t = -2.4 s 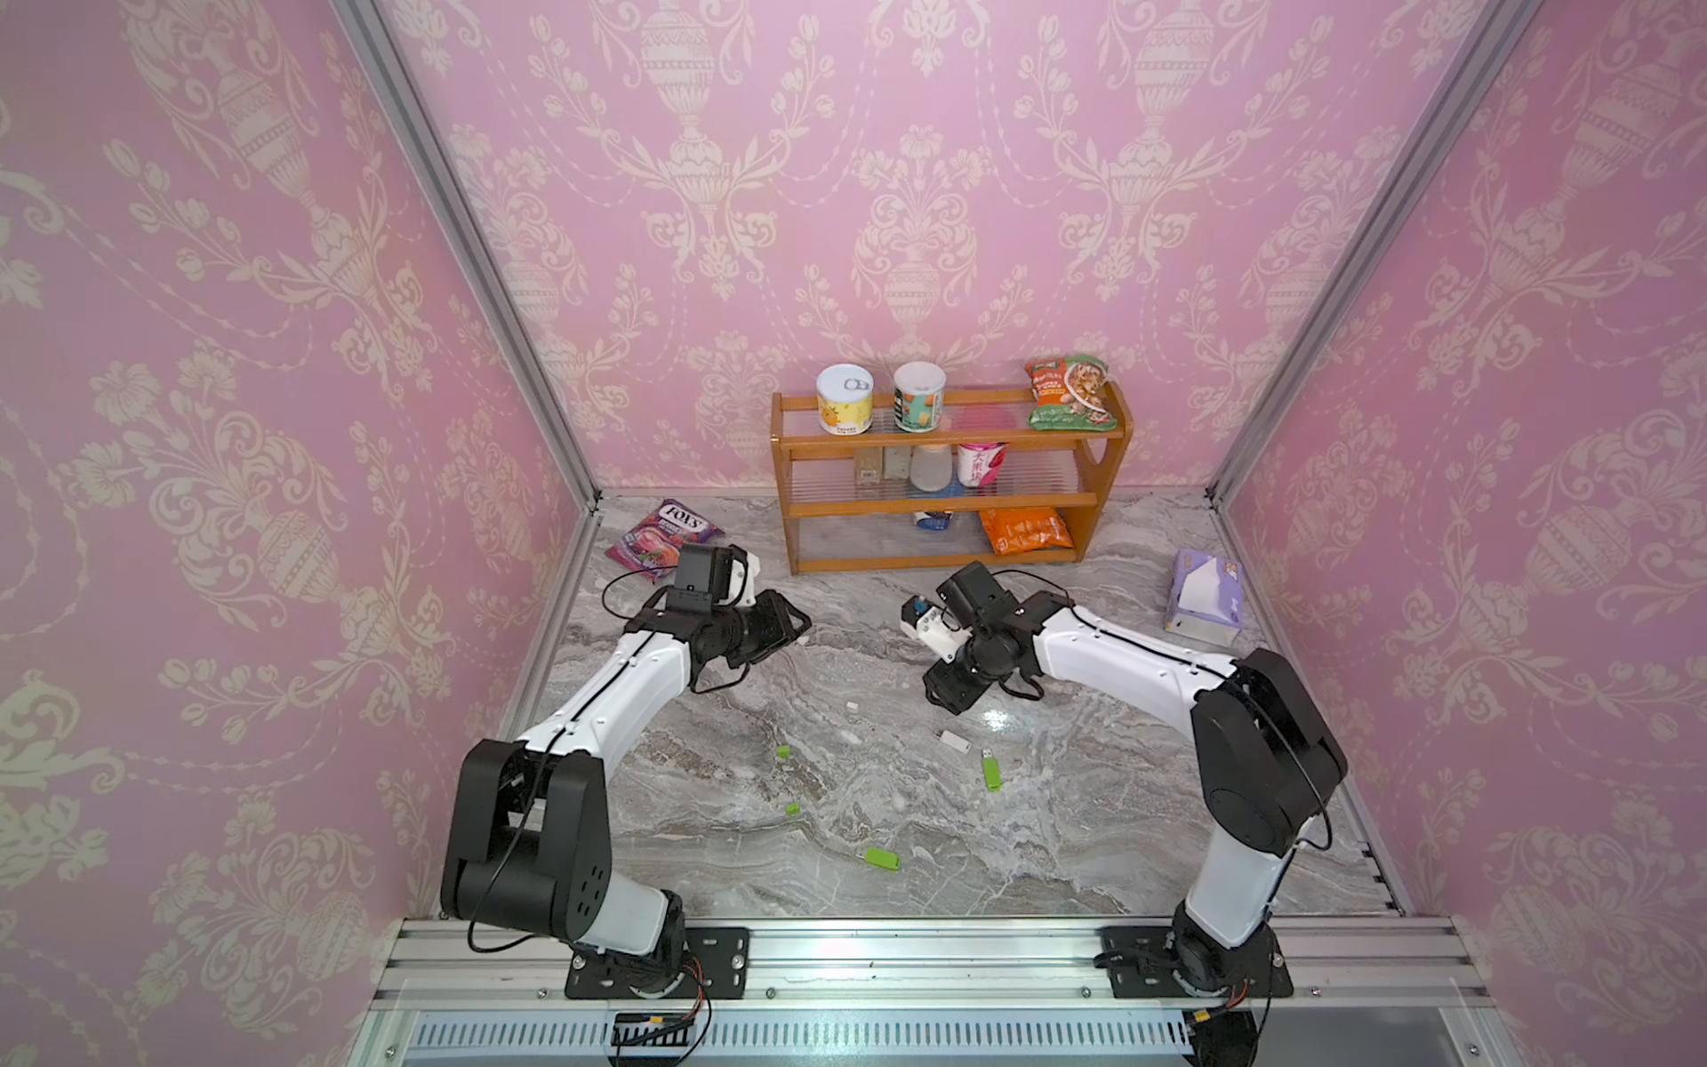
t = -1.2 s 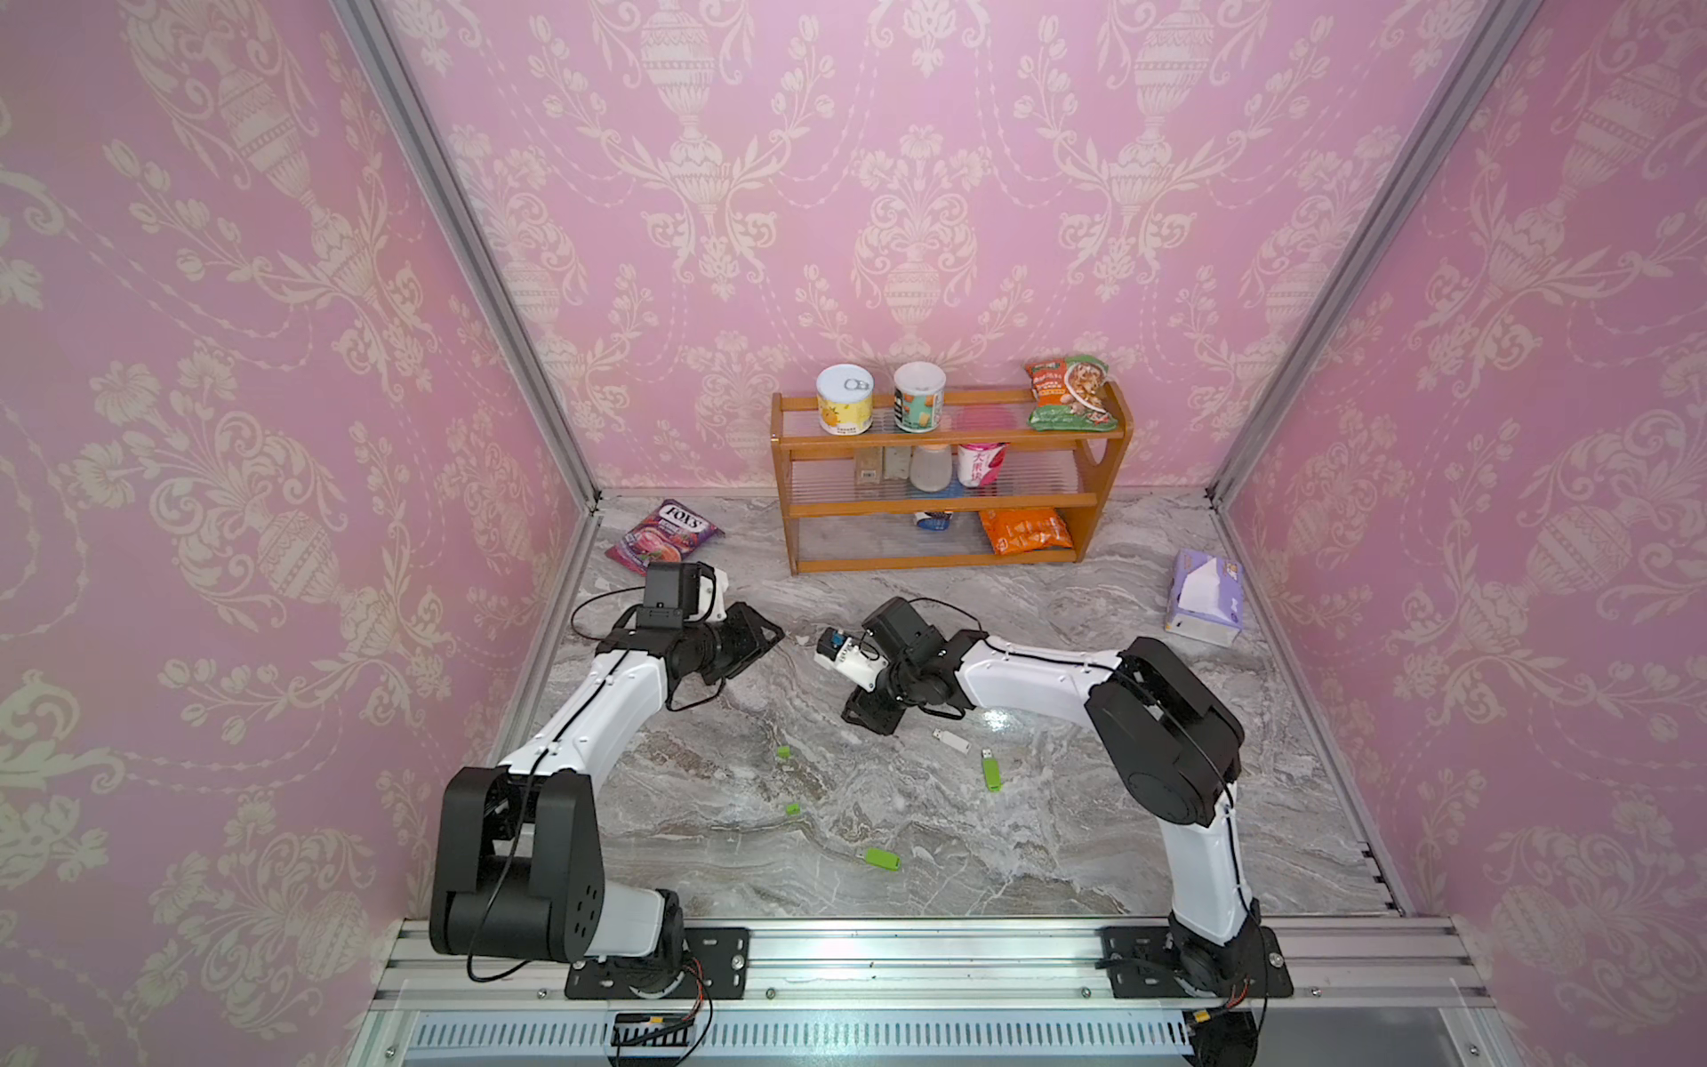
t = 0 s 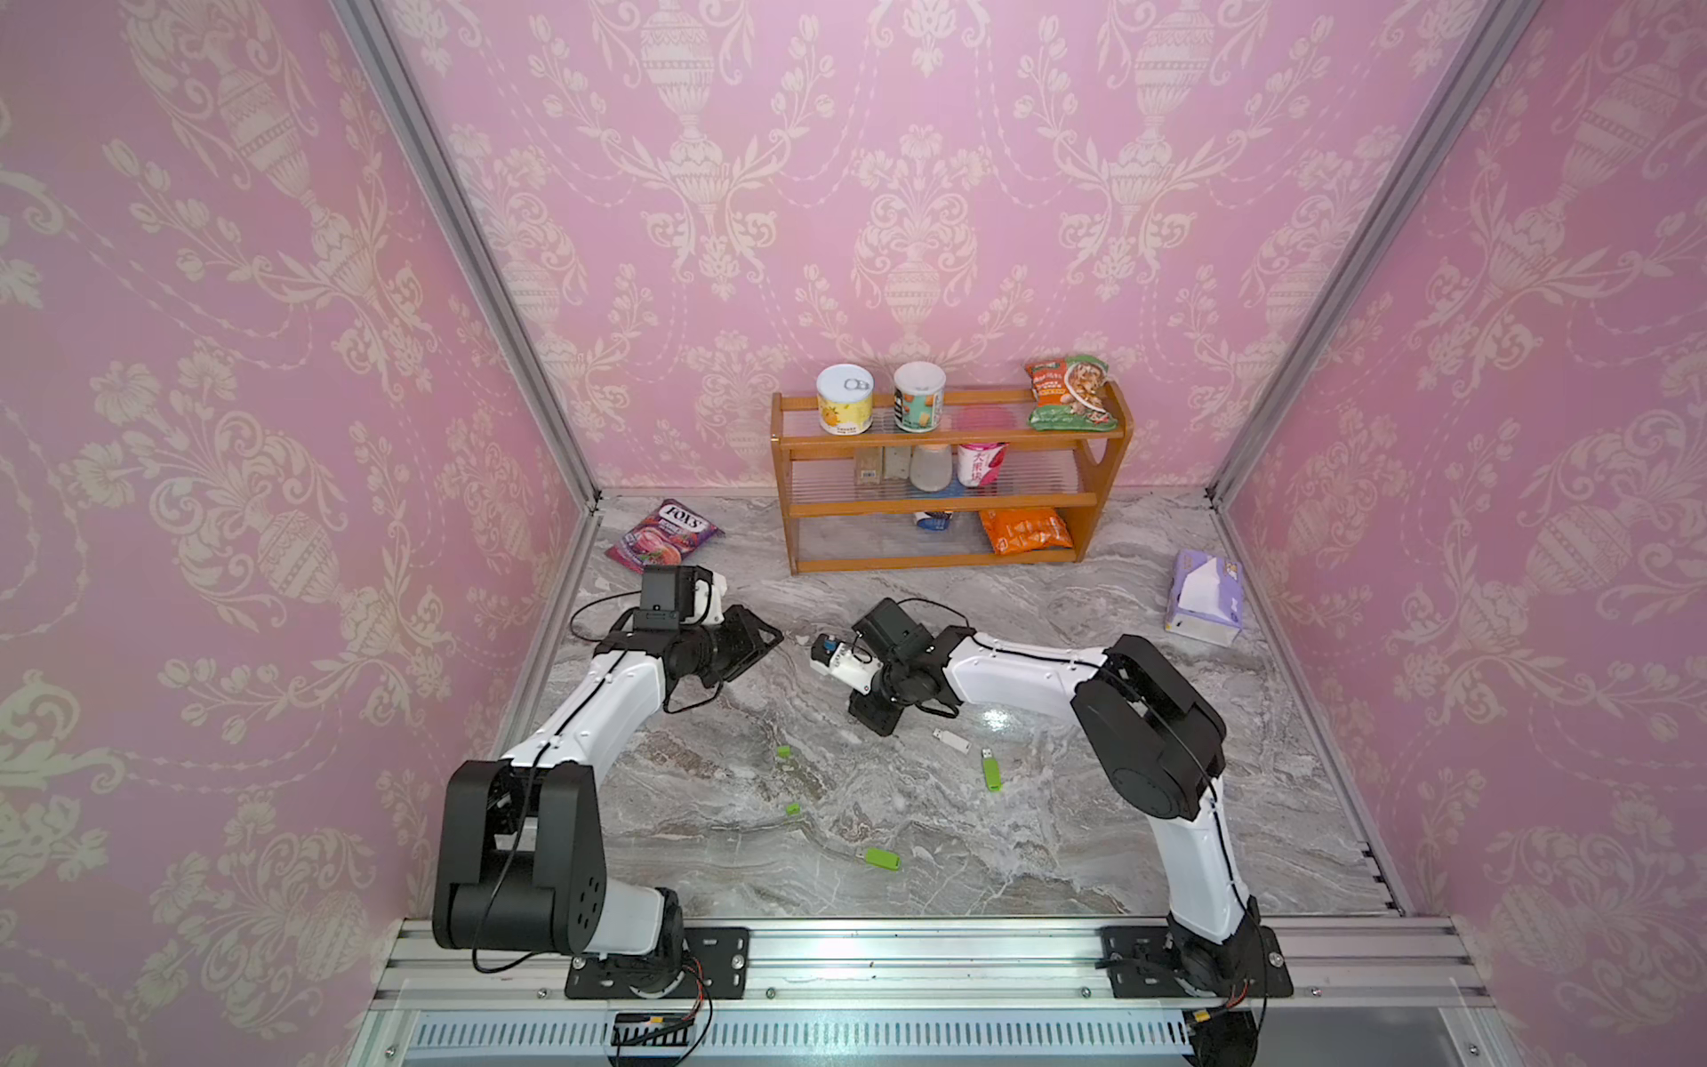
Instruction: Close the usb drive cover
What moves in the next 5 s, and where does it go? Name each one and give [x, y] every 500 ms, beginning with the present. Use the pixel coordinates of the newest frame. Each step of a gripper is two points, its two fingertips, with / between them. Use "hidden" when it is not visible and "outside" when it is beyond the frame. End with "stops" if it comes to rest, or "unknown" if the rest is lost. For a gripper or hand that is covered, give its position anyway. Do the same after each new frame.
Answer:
robot's left gripper: [766, 648]/[780, 636] [805, 636]/[816, 627] [862, 636]/[870, 632] [874, 644]/[884, 641] stops
robot's right gripper: [853, 712]/[855, 708] [880, 662]/[882, 659] stops

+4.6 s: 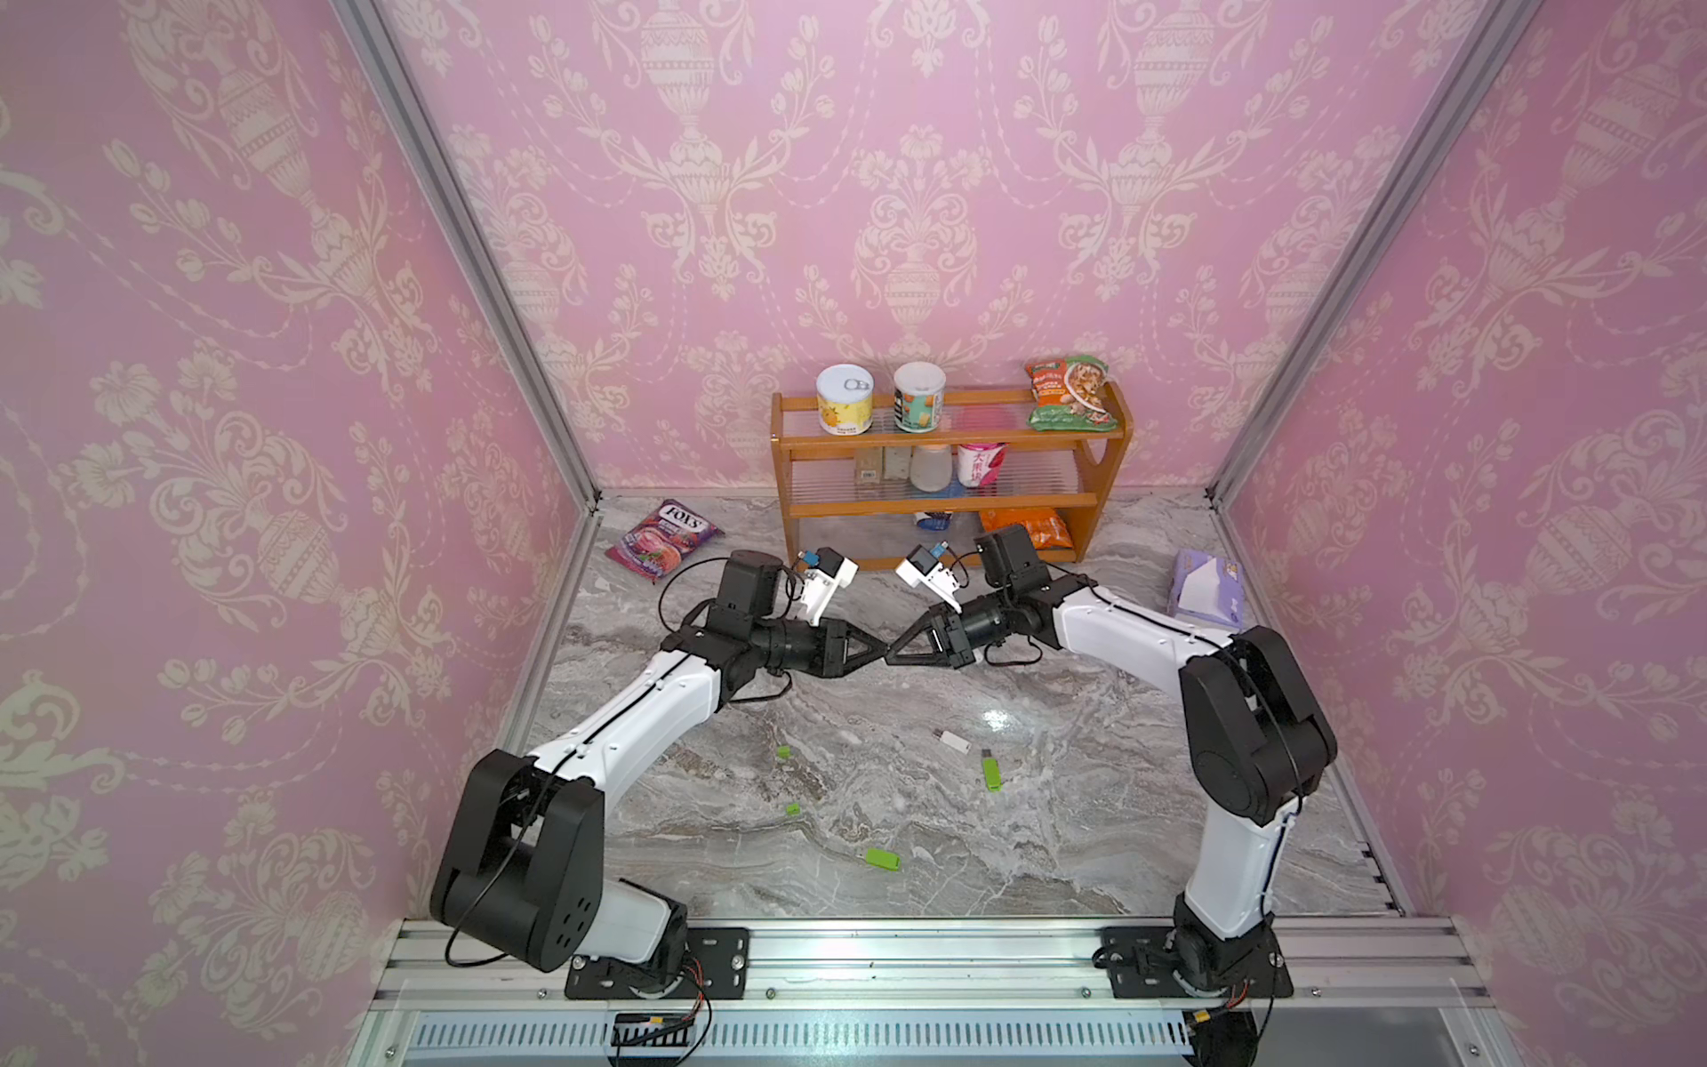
small white USB cap: [886, 659] [890, 657] [895, 658] [898, 657] [892, 649] [872, 624] [870, 627] [871, 627] [875, 629] [884, 632] [910, 643]
white USB drive: [952, 739] [952, 739] [952, 739] [952, 739] [952, 739] [952, 739] hidden hidden hidden [958, 672] [946, 662]
robot's right gripper: [885, 659]/[885, 657] [886, 653]/[886, 652] [896, 666]/[896, 661] [901, 666]/[902, 657] [922, 655]/[929, 645] [927, 726]/[944, 708] [946, 743]/[965, 722] [957, 754]/[972, 735] [958, 747]/[963, 740] [960, 681]/[967, 674] [948, 681]/[953, 673]

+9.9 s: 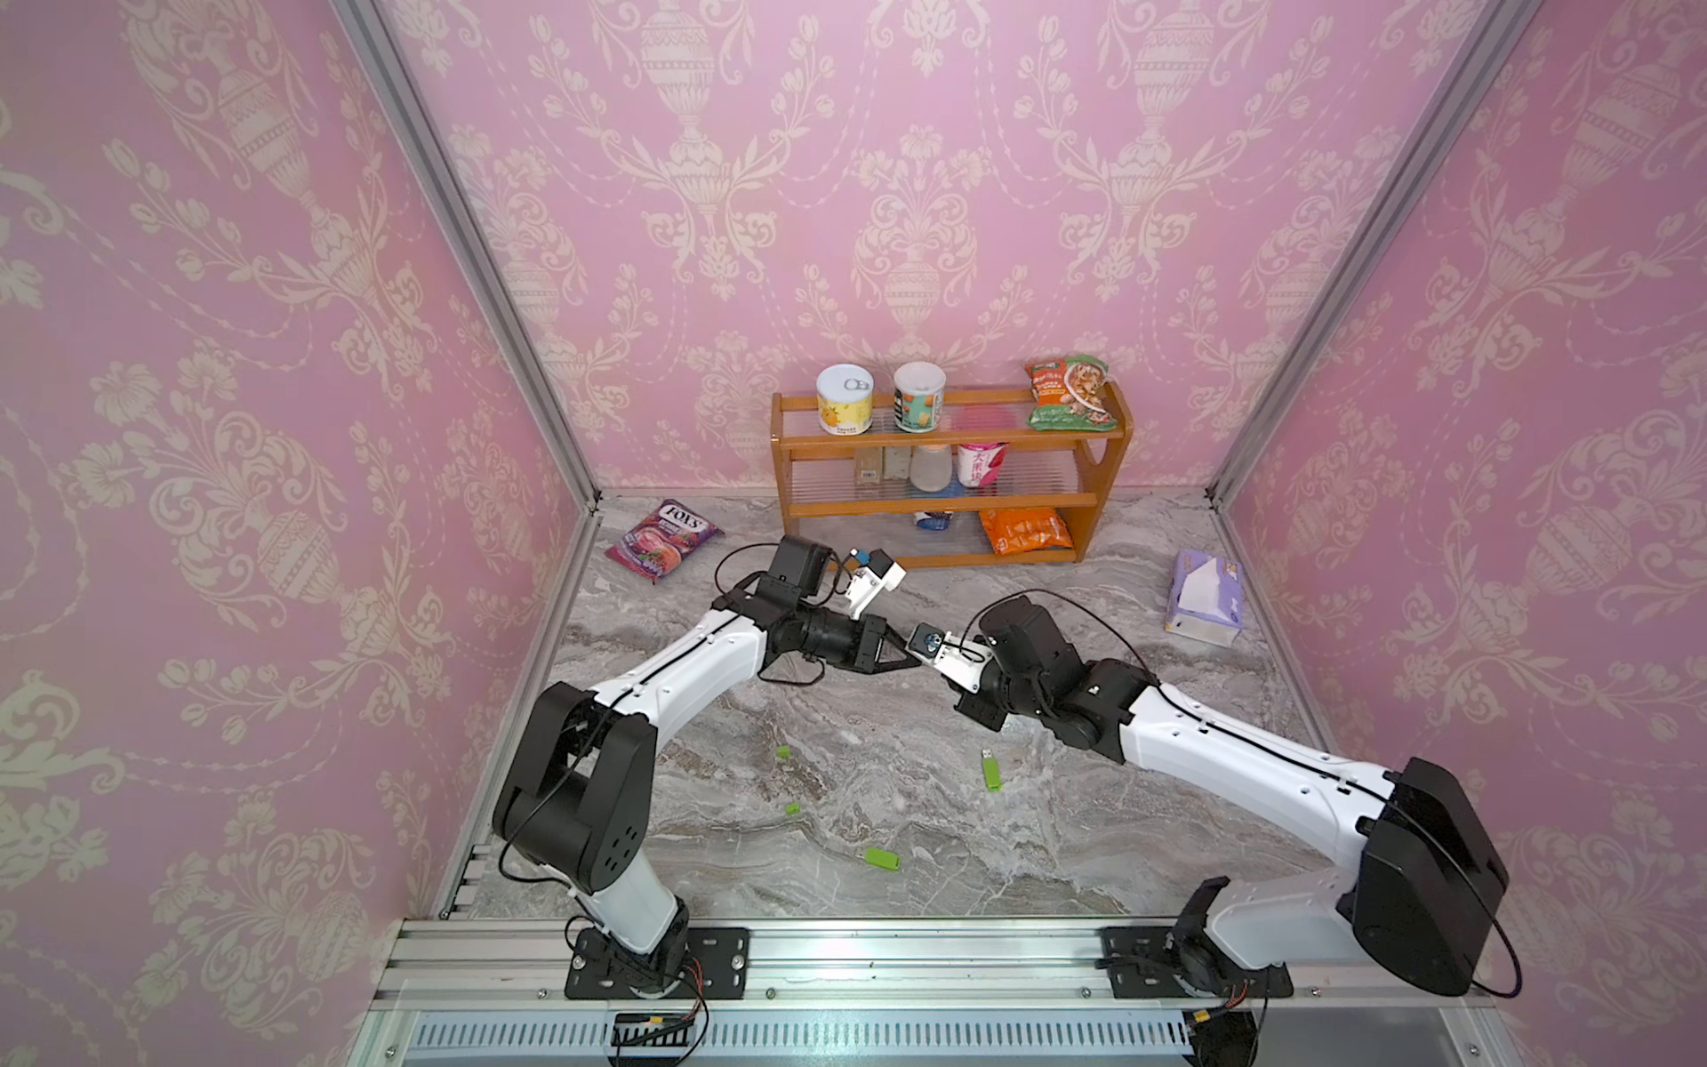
small white USB cap: hidden hidden hidden [947, 694] hidden hidden hidden hidden hidden [864, 659] [882, 637]
robot's left gripper: [919, 661]/[921, 662] [929, 662]/[931, 662] [935, 679]/[937, 680] [944, 696]/[947, 697] [942, 715]/[945, 716] [941, 717]/[943, 717] [943, 737]/[945, 738] [946, 740]/[948, 740] [946, 745]/[949, 745] [891, 651]/[899, 650] [809, 582]/[820, 580]
robot's right gripper: [945, 673]/[950, 662] [952, 672]/[957, 662] [957, 687]/[961, 677] [966, 707]/[970, 696] [965, 719]/[967, 707] [961, 720]/[963, 709] [963, 742]/[965, 730] [966, 748]/[968, 736] [967, 751]/[969, 739] [920, 681]/[923, 669] [905, 657]/[909, 646]

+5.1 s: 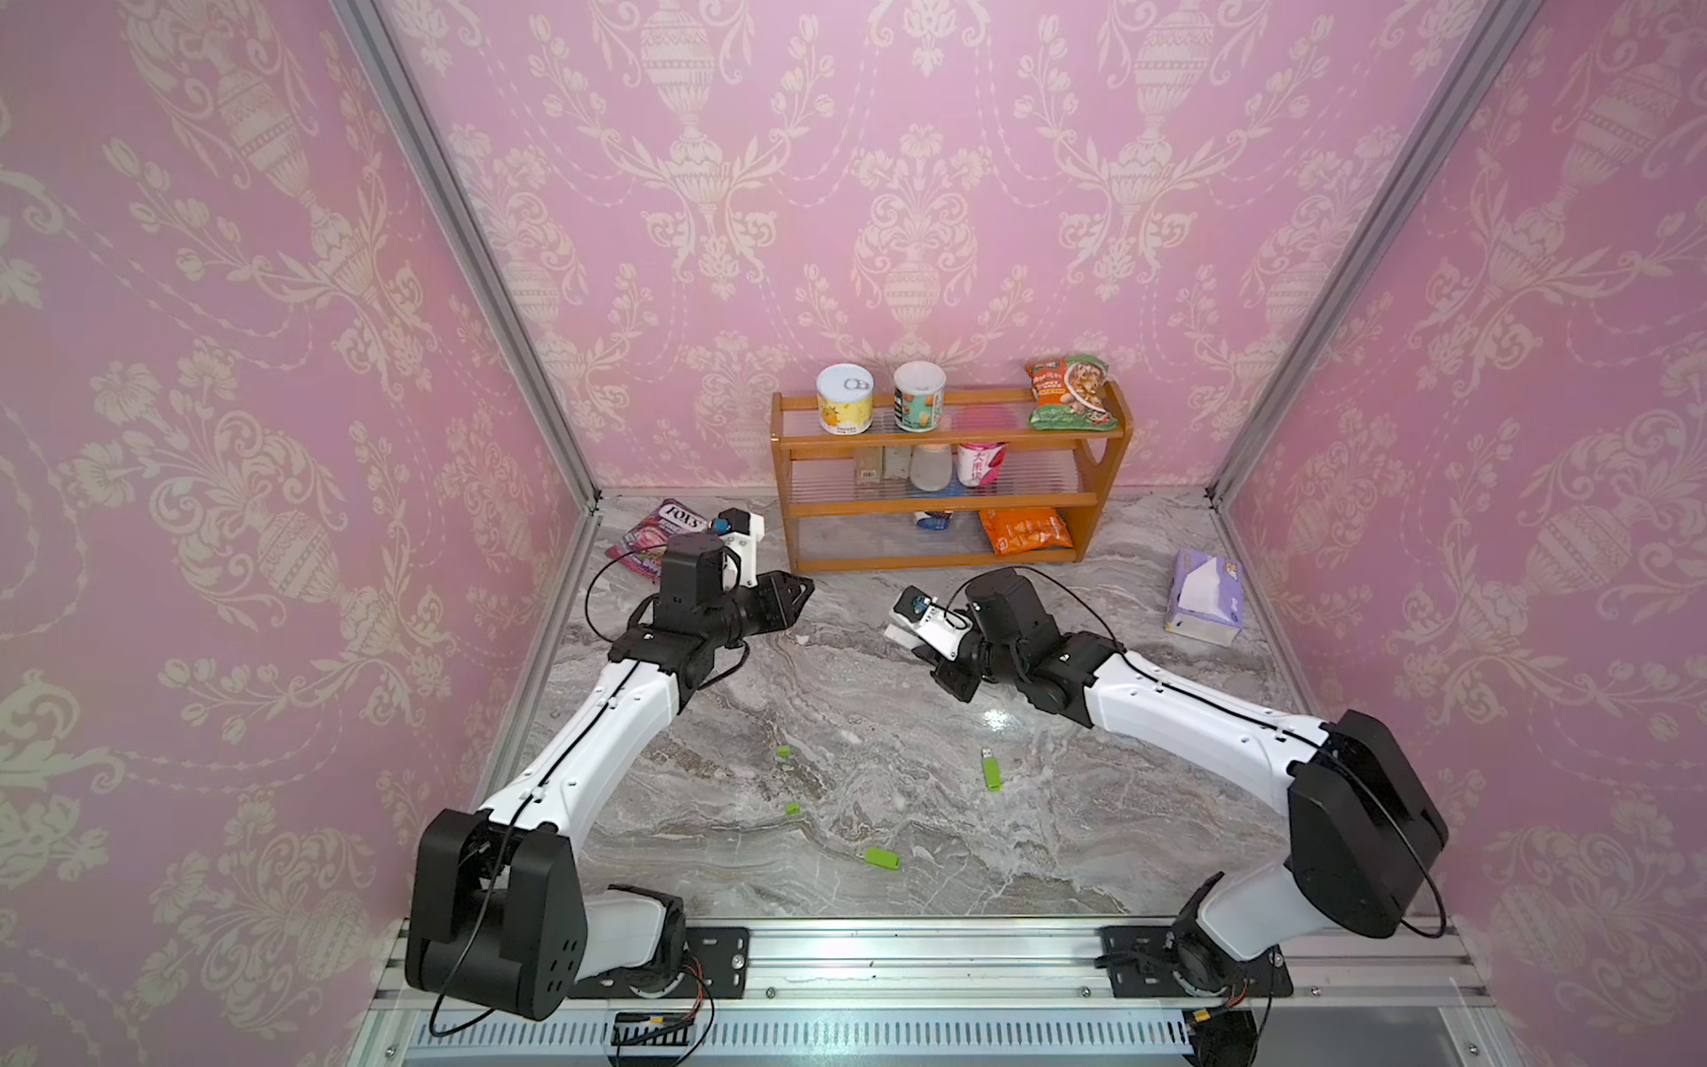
small white USB cap: [888, 630] hidden hidden hidden [998, 627] hidden hidden hidden hidden hidden hidden
white USB drive: [901, 638] hidden hidden hidden [1000, 638] hidden hidden hidden hidden hidden hidden
robot's left gripper: [799, 587]/[811, 584] [801, 591]/[814, 586] [802, 589]/[816, 585] [802, 592]/[815, 587] [802, 594]/[816, 590] [765, 626]/[777, 616] [744, 660]/[752, 648] [747, 739]/[755, 697] [764, 768]/[764, 711] [767, 772]/[765, 724] [772, 763]/[772, 722]
robot's right gripper: [916, 651]/[921, 641] [991, 625]/[1000, 623] [998, 644]/[1007, 642] [995, 651]/[1017, 649] [998, 628]/[1039, 623] [894, 707]/[917, 675] [861, 719]/[876, 684] [868, 705]/[886, 671] [878, 692]/[900, 660] stops

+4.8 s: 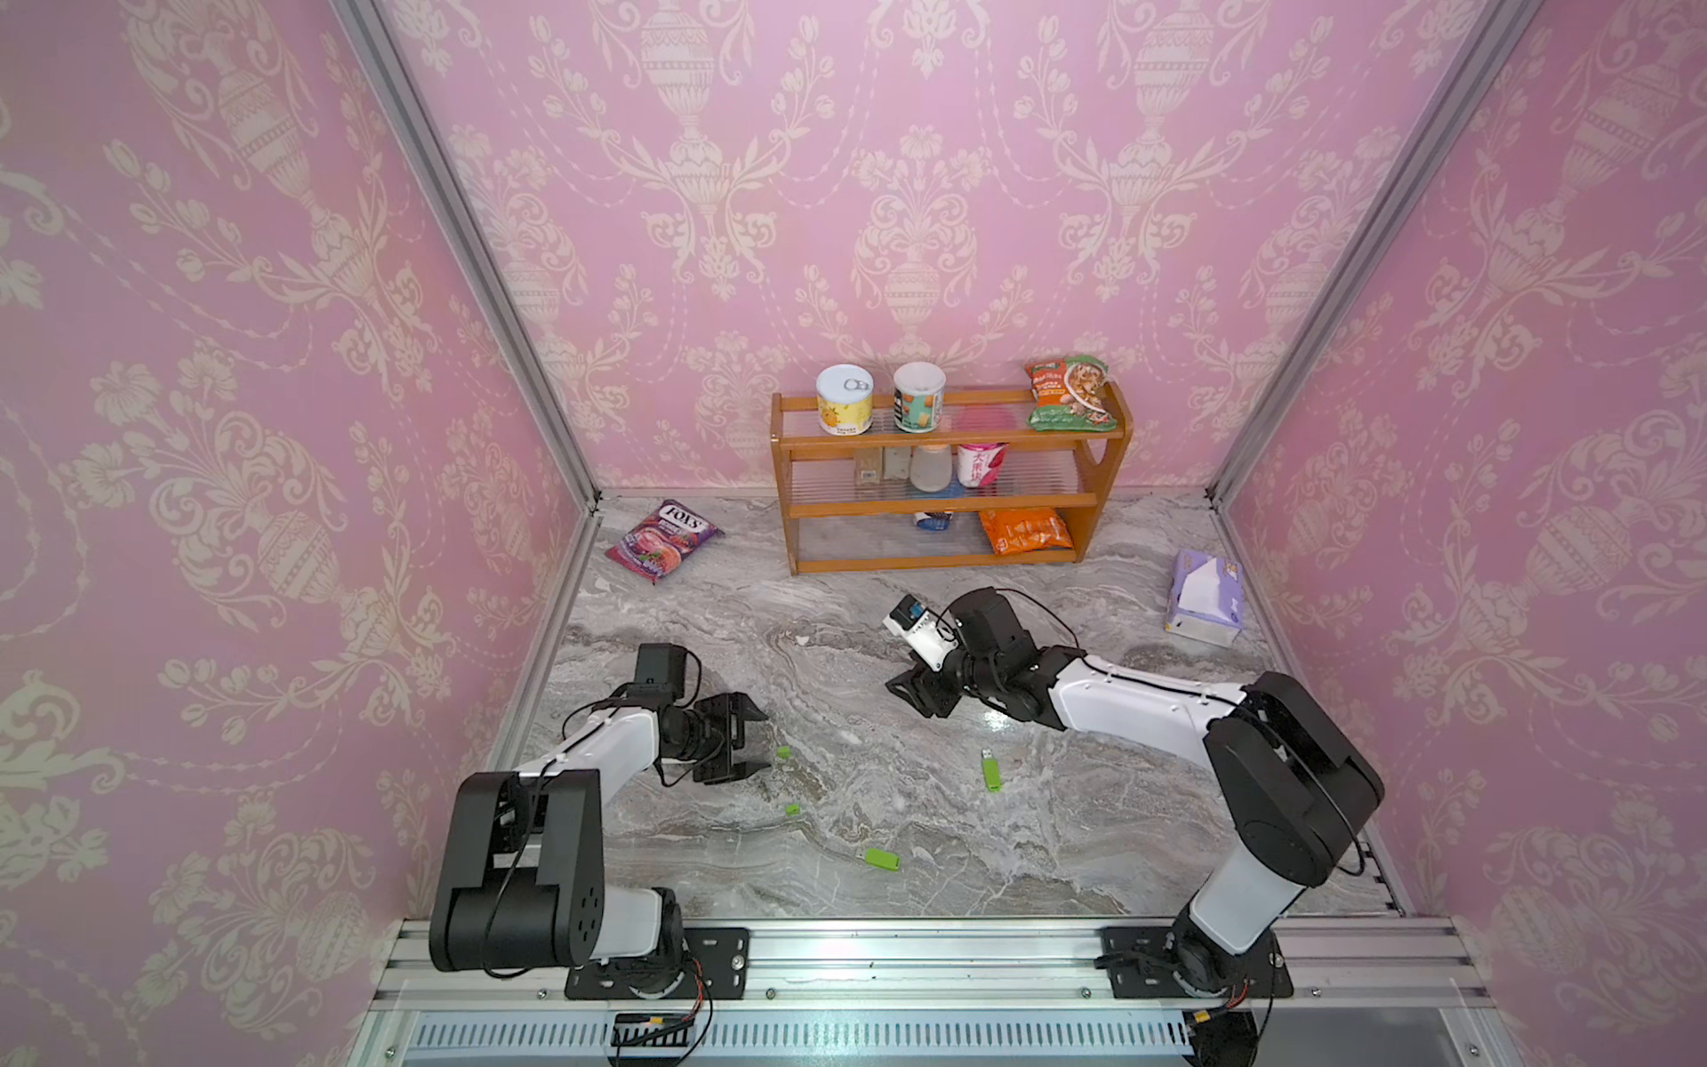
small green USB cap: [781, 755] [781, 755] [781, 754] [781, 750] [795, 710] [816, 671] [829, 646] hidden hidden hidden [862, 635]
robot's left gripper: [767, 764]/[765, 720] [775, 760]/[775, 727] [777, 765]/[779, 738] [782, 756]/[782, 747] [795, 709]/[796, 704] [824, 660]/[826, 657] [832, 618]/[835, 616] [830, 615]/[833, 613] [827, 615]/[830, 614] [826, 617]/[830, 615] [847, 628]/[850, 626]
robot's right gripper: [888, 686]/[912, 657] [890, 688]/[913, 658] [894, 692]/[917, 662] [901, 692]/[925, 663] [939, 716]/[968, 689] [969, 765]/[1004, 743] [979, 780]/[1015, 761] [979, 782]/[1005, 769] [979, 784]/[998, 774] [980, 784]/[991, 778] [967, 744]/[977, 735]

